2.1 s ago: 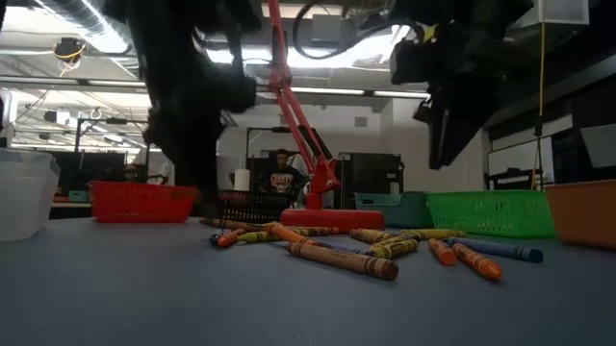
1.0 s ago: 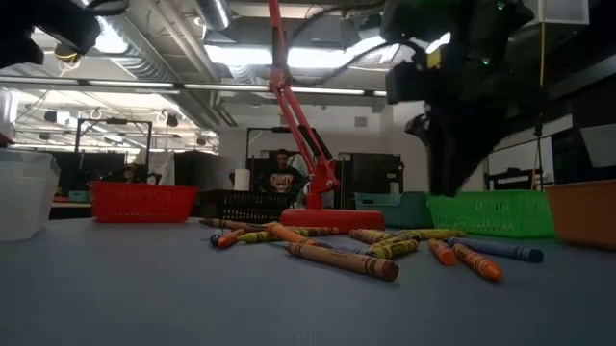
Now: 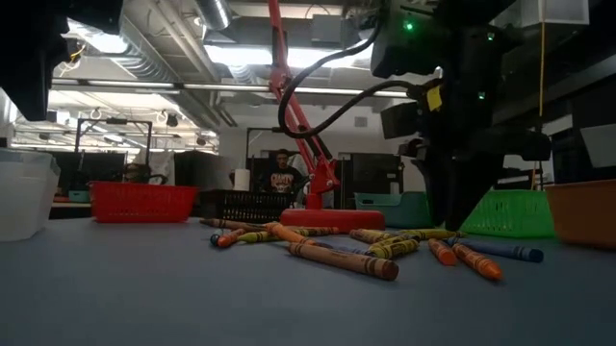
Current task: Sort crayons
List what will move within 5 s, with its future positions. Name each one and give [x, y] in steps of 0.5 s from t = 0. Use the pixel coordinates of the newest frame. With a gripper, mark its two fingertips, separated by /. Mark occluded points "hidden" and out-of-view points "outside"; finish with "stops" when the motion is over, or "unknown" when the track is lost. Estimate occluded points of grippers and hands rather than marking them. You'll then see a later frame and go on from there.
yellow crayon: [431, 234] [431, 234] [433, 234] [443, 234] [454, 235] [433, 227] [353, 165] [272, 104] [266, 98] stops
robot's left gripper: [39, 122]/[35, 119] [40, 122]/[35, 119] [41, 122]/[36, 119] [70, 117]/[68, 114] [135, 95]/[133, 90] [164, 76]/[163, 71] [211, 53]/[209, 47] [240, 54]/[239, 47] [245, 60]/[245, 54] stops
robot's right gripper: [451, 229]/[438, 224] [451, 229]/[437, 224] [447, 231]/[432, 225] [453, 245]/[437, 239] [448, 244]/[445, 243] [427, 228]/[425, 228] [340, 163]/[339, 163] [268, 99]/[267, 100] [253, 78]/[253, 79] stops

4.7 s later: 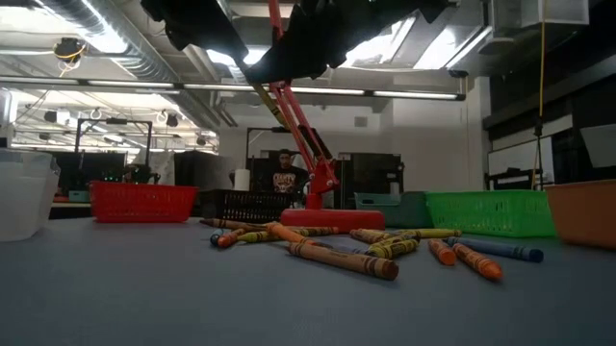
yellow crayon: [264, 96] [264, 96] [254, 108] [242, 132] [232, 148] [230, 158] hidden hidden hidden hidden hidden
robot's left gripper: [244, 58]/[244, 58] [244, 58]/[244, 58] [240, 69]/[240, 68] [235, 114]/[235, 114] [232, 130]/[232, 130] [229, 135]/[229, 135] stops
robot's right gripper: [253, 78]/[253, 79] [253, 78]/[253, 79] [275, 108]/[275, 110] [333, 163]/[330, 161] [339, 169]/[335, 167] [367, 183]/[360, 180] [412, 203]/[400, 198] [439, 240]/[426, 231] [444, 243]/[430, 235] [446, 244]/[432, 236] [441, 240]/[427, 232]

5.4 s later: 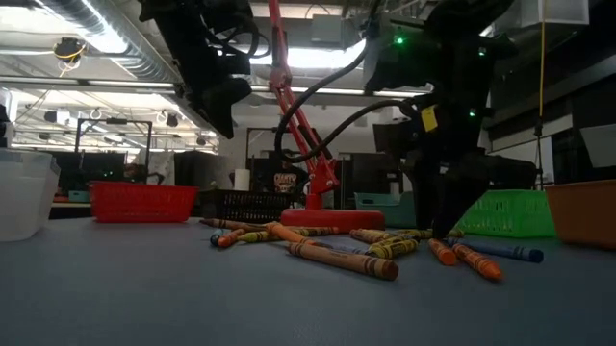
yellow crayon: [426, 235] [426, 235] [434, 235] [444, 235] [453, 235] [455, 205] [460, 172] [486, 162] [493, 181] [497, 190] hidden
robot's left gripper: [227, 134]/[231, 136] [227, 134]/[231, 136] [227, 134]/[231, 136] [227, 134]/[231, 136] [227, 134]/[231, 136] [227, 134]/[231, 136] [227, 134]/[231, 136] [227, 134]/[232, 136] [227, 134]/[232, 136] [242, 134]/[244, 132] [240, 115]/[241, 109]
robot's right gripper: [437, 238]/[424, 229] [439, 230]/[425, 225] [438, 239]/[423, 232] [443, 242]/[428, 236] [441, 241]/[436, 239] [434, 225]/[432, 224] [445, 173]/[444, 173] [470, 160]/[469, 160] [472, 184]/[472, 184] [474, 191]/[472, 190] [466, 191]/[463, 188]

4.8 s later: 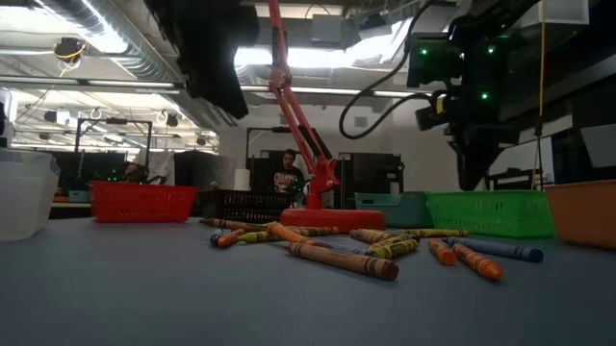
brown crayon: [232, 225] [232, 225] [232, 225] [232, 225] [232, 225] [237, 226] [238, 226] [238, 226] [238, 226] [238, 226] [247, 219]
robot's left gripper: [243, 118]/[244, 113] [240, 157]/[241, 155] [233, 219]/[233, 221] [232, 223]/[232, 225] [234, 223]/[234, 223] [240, 221]/[240, 221] [248, 212]/[248, 212] [255, 209]/[256, 209] [250, 227]/[251, 229] stops
robot's right gripper: [467, 191]/[464, 188] [466, 191]/[463, 188] [466, 191]/[463, 188] [466, 191]/[463, 188] [466, 191]/[463, 188] [469, 190]/[466, 187] [450, 172]/[447, 171] stops

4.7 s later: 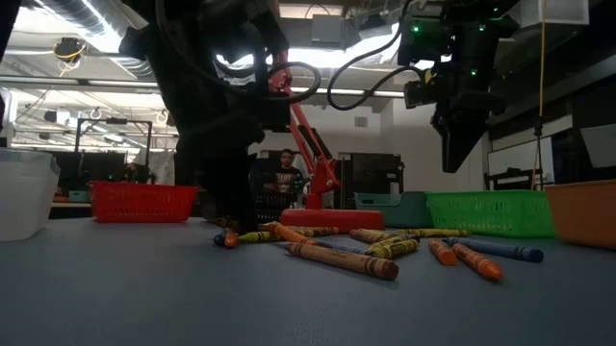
brown crayon: [238, 226] [254, 215] [308, 160] [387, 77] [390, 58] [390, 59] [391, 72] [392, 86] [394, 99] [399, 153] [399, 184]
robot's left gripper: [251, 227]/[252, 228] [253, 224]/[253, 224] [340, 153]/[340, 153] [384, 77]/[385, 76] [389, 56]/[389, 56] [387, 58]/[387, 58] [387, 58]/[387, 58] [387, 59]/[387, 58] [377, 85]/[384, 78] [360, 125]/[367, 121] [333, 164]/[337, 161]
robot's right gripper: [451, 172]/[448, 171] [452, 170]/[449, 169] [420, 101]/[418, 106] [406, 50]/[399, 62] [408, 48]/[400, 60] [405, 41]/[397, 52] [403, 38]/[395, 50] [399, 45]/[398, 46] [400, 86]/[400, 87] [407, 142]/[407, 141] [397, 171]/[397, 170]

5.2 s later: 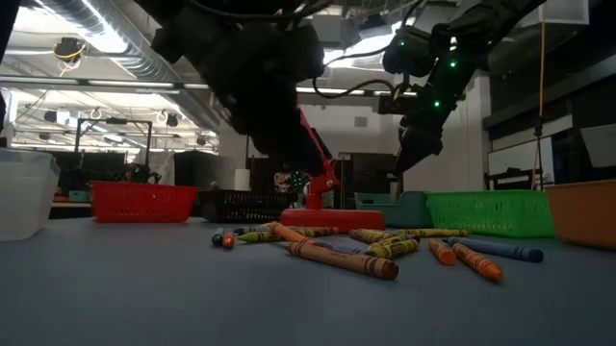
orange crayon: [291, 235] [291, 235] [291, 235] [291, 235] [287, 236] [288, 236] [288, 200] [205, 122] [89, 88] hidden hidden
robot's left gripper: [319, 174]/[318, 169] [308, 180]/[298, 177] [292, 226]/[280, 227] [287, 230]/[275, 232] [273, 237]/[260, 240] [269, 238]/[263, 239] [276, 214]/[275, 214] [181, 113]/[180, 111] outside outside [32, 96]/[21, 89]
robot's right gripper: [396, 174]/[396, 171] [395, 175]/[396, 171] [396, 175]/[396, 171] [396, 175]/[396, 171] [396, 175]/[396, 171] [396, 175]/[396, 171] [397, 176]/[397, 171] [395, 174]/[396, 171] [383, 150]/[382, 155] [421, 130]/[415, 139] [469, 129]/[465, 141]

